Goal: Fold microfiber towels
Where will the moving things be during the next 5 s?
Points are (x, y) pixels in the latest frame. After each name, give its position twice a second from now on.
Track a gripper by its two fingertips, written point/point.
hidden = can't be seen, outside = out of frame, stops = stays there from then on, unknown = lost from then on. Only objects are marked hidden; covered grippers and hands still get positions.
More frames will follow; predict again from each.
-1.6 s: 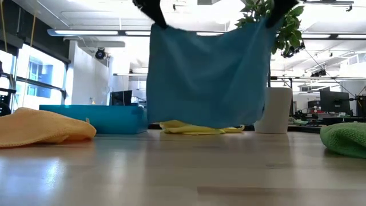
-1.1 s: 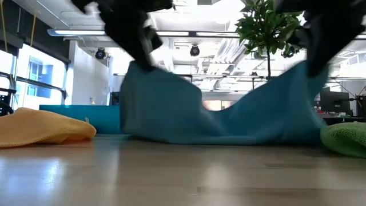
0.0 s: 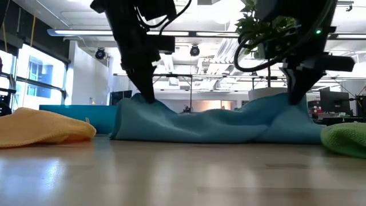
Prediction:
blue microfiber towel: (220, 122) (217, 124) (215, 127) (216, 130) (217, 133) (218, 134) (220, 136) (220, 136) (220, 136) (220, 136) (233, 135)
robot's left gripper: (153, 101)/(153, 101) (152, 104)/(152, 104) (150, 105)/(150, 105) (149, 102)/(151, 104) (153, 110)/(152, 110) (148, 137)/(146, 139) (148, 131)/(146, 133) (138, 125)/(135, 127) (132, 139)/(130, 140) (135, 139)/(131, 141) (145, 132)/(142, 133)
robot's right gripper: (290, 104)/(290, 104) (277, 106)/(277, 106) (274, 108)/(274, 108) (288, 107)/(283, 103) (284, 118)/(281, 116) (297, 141)/(293, 139) (304, 130)/(298, 126) (304, 131)/(305, 128) (287, 133)/(295, 136) (281, 138)/(291, 141) (289, 141)/(289, 141)

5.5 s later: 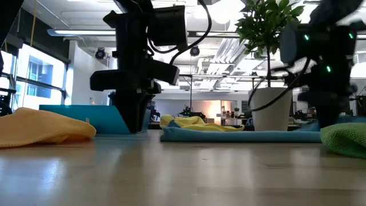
blue microfiber towel: (264, 134) (264, 122) (248, 119) (223, 120) (211, 123) (211, 129) stops
robot's left gripper: (139, 128)/(136, 130) (123, 122)/(119, 124) (127, 74)/(124, 73) (113, 38)/(109, 36) (109, 34)/(105, 32) (108, 35)/(104, 32) (113, 42)/(110, 39) (150, 27)/(150, 23) (176, 52)/(178, 48) (179, 99)/(184, 97) (160, 108)/(168, 107)
robot's right gripper: (322, 130)/(322, 130) (291, 91)/(291, 91) (240, 91)/(240, 91) (207, 97)/(207, 97) (188, 90)/(190, 91) (189, 80)/(198, 82) (258, 56)/(264, 51) (265, 76)/(266, 82) (276, 66)/(271, 73) (273, 74)/(270, 80) (273, 76)/(271, 81)

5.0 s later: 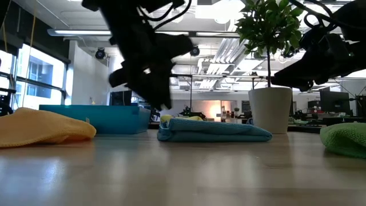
blue microfiber towel: (213, 131) (213, 131) (213, 131) (210, 132) (200, 121) (153, 105) (123, 107) (95, 110) hidden hidden hidden
robot's left gripper: (160, 108)/(168, 107) (159, 116)/(176, 113) (158, 133)/(178, 131) (171, 132)/(175, 133) (181, 105)/(182, 105) (143, 85)/(143, 85) (107, 81)/(108, 81) (90, 97)/(90, 98) (96, 84)/(99, 88) (143, 81)/(146, 80) (68, 104)/(55, 105)
robot's right gripper: (273, 76)/(271, 81) (275, 80)/(272, 85) (275, 81)/(272, 86) (276, 83)/(273, 88) (276, 85)/(273, 89) (277, 87)/(274, 92) stops

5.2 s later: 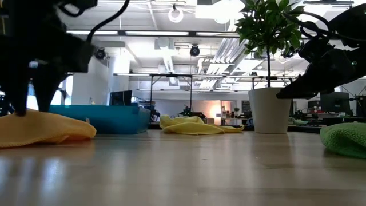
orange microfiber towel: (35, 128) (70, 130) (105, 132) (139, 134) (171, 134) (203, 134) (229, 134) stops
robot's left gripper: (46, 112)/(29, 114) (87, 138)/(70, 142) (212, 72)/(212, 72) (117, 107)/(104, 108) (148, 134)/(139, 139) (223, 97)/(225, 99) (216, 72)/(210, 71) (244, 98)/(237, 103) (258, 124)/(252, 134) (252, 143)/(249, 151) (245, 149)/(245, 149)
robot's right gripper: (279, 92)/(276, 96) (282, 99)/(279, 102) (283, 102)/(280, 105) (284, 104)/(281, 106) (286, 108)/(283, 110) stops

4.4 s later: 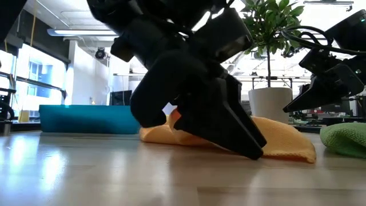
orange microfiber towel: (229, 134) (229, 134) (231, 121) (234, 103) (229, 104) (224, 104) (224, 92) (221, 85) (218, 87) (217, 87) (216, 77)
robot's left gripper: (256, 141)/(252, 150) (244, 150)/(242, 153) (255, 114)/(255, 114) (234, 36)/(234, 36) (220, 27)/(220, 27) (218, 29)/(218, 29) (219, 3)/(219, 3) outside outside outside outside
robot's right gripper: (287, 108)/(283, 110) (287, 108)/(283, 110) (287, 108)/(283, 110) (287, 108)/(283, 110) (273, 77)/(271, 85) (271, 75)/(270, 82) (267, 66)/(264, 74) (253, 65)/(252, 71) (239, 63)/(239, 67) (238, 63)/(237, 70) (236, 84)/(234, 89)

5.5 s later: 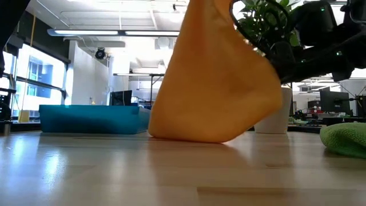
orange microfiber towel: (212, 77) (217, 91) (222, 104) (247, 121) (249, 123) (250, 124) (251, 125) (251, 125) (251, 126) (253, 120) (257, 110)
robot's left gripper: outside outside (204, 33)/(204, 32) (225, 87)/(225, 87) (215, 93)/(212, 92) (225, 88)/(223, 90) (247, 94)/(244, 96) (235, 100)/(232, 103) (228, 109)/(225, 113) (220, 113)/(220, 113) (221, 62)/(221, 62)
robot's right gripper: (226, 83)/(226, 83) (235, 76)/(235, 76) (277, 103)/(277, 103) (307, 98)/(307, 98) (309, 98)/(309, 98) (310, 102)/(310, 102) (309, 102)/(309, 102) (309, 102)/(309, 102) (309, 102)/(309, 102) (305, 100)/(305, 100) (294, 87)/(294, 87)

